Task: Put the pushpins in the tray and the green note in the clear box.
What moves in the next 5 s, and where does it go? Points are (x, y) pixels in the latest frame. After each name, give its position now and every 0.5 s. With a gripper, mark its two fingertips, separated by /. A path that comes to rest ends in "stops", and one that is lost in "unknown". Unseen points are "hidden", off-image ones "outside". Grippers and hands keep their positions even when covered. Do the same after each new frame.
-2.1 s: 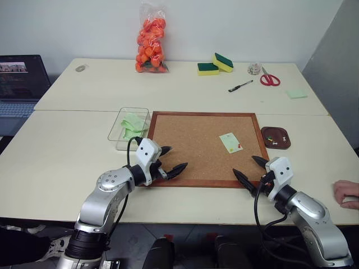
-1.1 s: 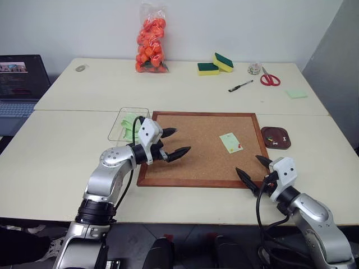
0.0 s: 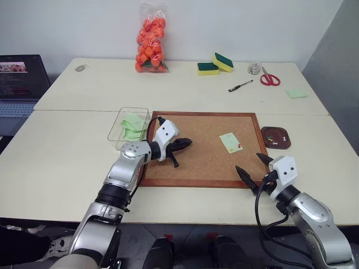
white pushpin: (229, 136) (229, 136) (229, 136) (229, 136) (229, 134) (232, 129) (234, 123) (253, 123) (275, 133) hidden hidden
left gripper: (192, 141)/(190, 140) (193, 145)/(192, 144) (194, 147)/(193, 146) (194, 148)/(193, 147) (194, 149)/(193, 148) (195, 149)/(193, 148) (195, 150)/(194, 149) stops
right gripper: (236, 165)/(256, 153) (229, 152)/(250, 140) (221, 135)/(240, 125) (223, 135)/(234, 131) (227, 134)/(230, 132) (230, 128)/(233, 126) (233, 122)/(235, 121) (251, 123)/(253, 121) (274, 132)/(276, 130) (276, 134)/(283, 131) (273, 134)/(286, 128)

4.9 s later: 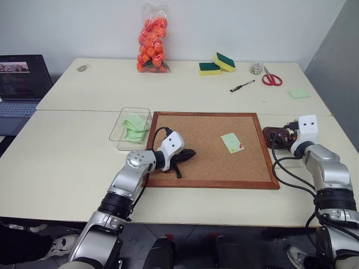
red pushpin: (241, 146) (241, 146) (241, 146) (241, 146) (241, 146) (241, 146) (241, 146) (241, 143) (240, 138) (266, 131) (280, 129)
right gripper: (273, 134)/(286, 128) (272, 133)/(286, 127) (277, 131)/(296, 126) (248, 138)/(269, 129) (237, 147)/(255, 137) (236, 146)/(250, 140) (238, 145)/(242, 142) (239, 142)/(240, 140) (238, 137)/(240, 135) (264, 130)/(266, 129) (277, 126)/(283, 124)

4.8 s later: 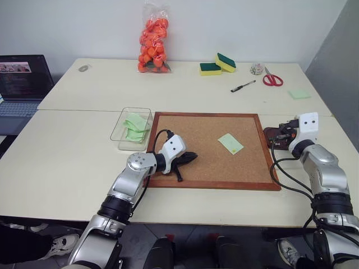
green note: (231, 144) (231, 144) (231, 144) (231, 144) (231, 144) (231, 144) (231, 144) (232, 139) (233, 134) (233, 130) (231, 129)
left gripper: (197, 155)/(196, 154) (198, 155)/(197, 154) (198, 155)/(197, 154) (198, 156)/(197, 155) (198, 156)/(197, 155) (197, 156)/(196, 155) (197, 156)/(196, 155) (198, 157)/(197, 156) (203, 152)/(200, 144) (211, 143)/(205, 125) (218, 139)/(213, 119)
right gripper: (279, 126)/(280, 124) (274, 126)/(286, 124) (272, 117)/(293, 114) (232, 152)/(248, 141) (229, 152)/(241, 144) (226, 151)/(233, 146) (230, 149)/(232, 147) (230, 140)/(232, 138) (231, 132)/(233, 131) (232, 129)/(234, 127) (230, 128)/(232, 126)

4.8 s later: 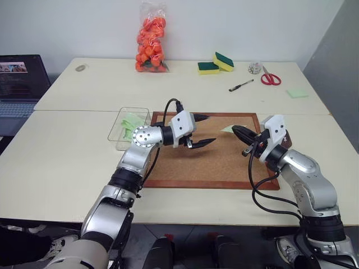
green note: (233, 129) (229, 130) (224, 131) (223, 133) (225, 138) (223, 137) (222, 136) (219, 133) (198, 122) (156, 118) (145, 121)
left gripper: (216, 138)/(210, 117) (221, 139)/(217, 122) (226, 139)/(224, 128) (224, 134)/(223, 132) (222, 135)/(222, 134) (220, 134)/(219, 133) (220, 134)/(219, 133) (216, 131)/(215, 130) (195, 122)/(195, 120) (154, 119)/(152, 117) (144, 123)/(141, 118)
right gripper: (232, 128)/(233, 126) (228, 128)/(230, 126) (225, 128)/(226, 127) (223, 130)/(224, 128) (232, 117)/(234, 116) (255, 115)/(256, 113) (268, 124)/(274, 122) (268, 130)/(280, 125) (238, 133)/(257, 119) (210, 135)/(224, 115) (204, 141)/(216, 119)

